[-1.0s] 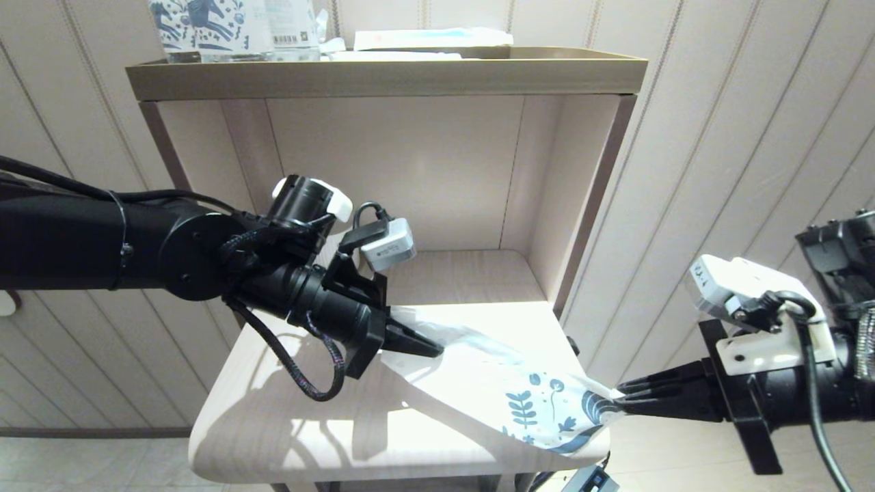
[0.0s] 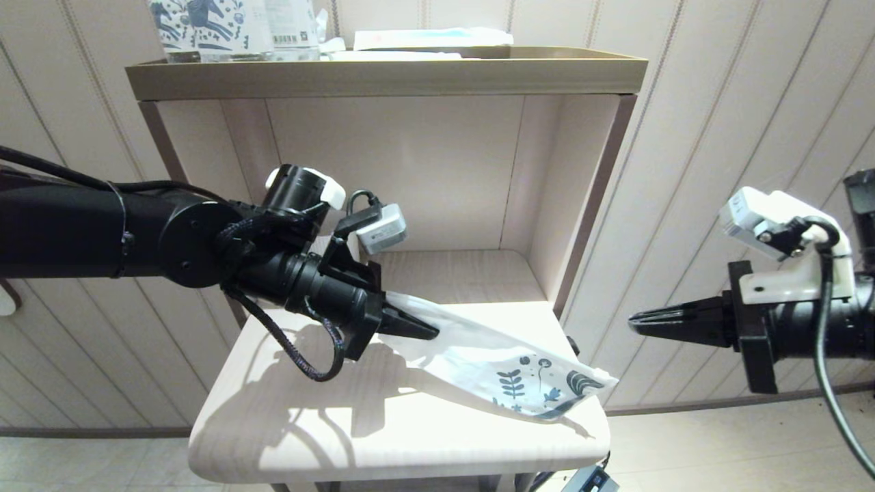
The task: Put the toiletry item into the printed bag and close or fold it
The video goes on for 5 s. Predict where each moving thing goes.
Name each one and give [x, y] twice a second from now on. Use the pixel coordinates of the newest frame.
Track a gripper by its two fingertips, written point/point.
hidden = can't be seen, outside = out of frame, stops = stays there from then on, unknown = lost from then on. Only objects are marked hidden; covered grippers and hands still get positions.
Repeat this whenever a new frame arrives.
white zip pouch with blue leaf print: [481, 359] [468, 306] [451, 306] stops
robot's left gripper: [437, 330]/[438, 331] [421, 270]/[421, 270] [410, 272]/[421, 281] [393, 237]/[414, 255] [360, 266]/[361, 267] [228, 430]/[228, 432] outside outside outside stops
robot's right gripper: [630, 327]/[631, 325] [661, 332]/[662, 330] [660, 339]/[661, 337] [659, 348]/[659, 346] [669, 347]/[669, 345] [751, 423]/[752, 420] outside outside outside outside outside

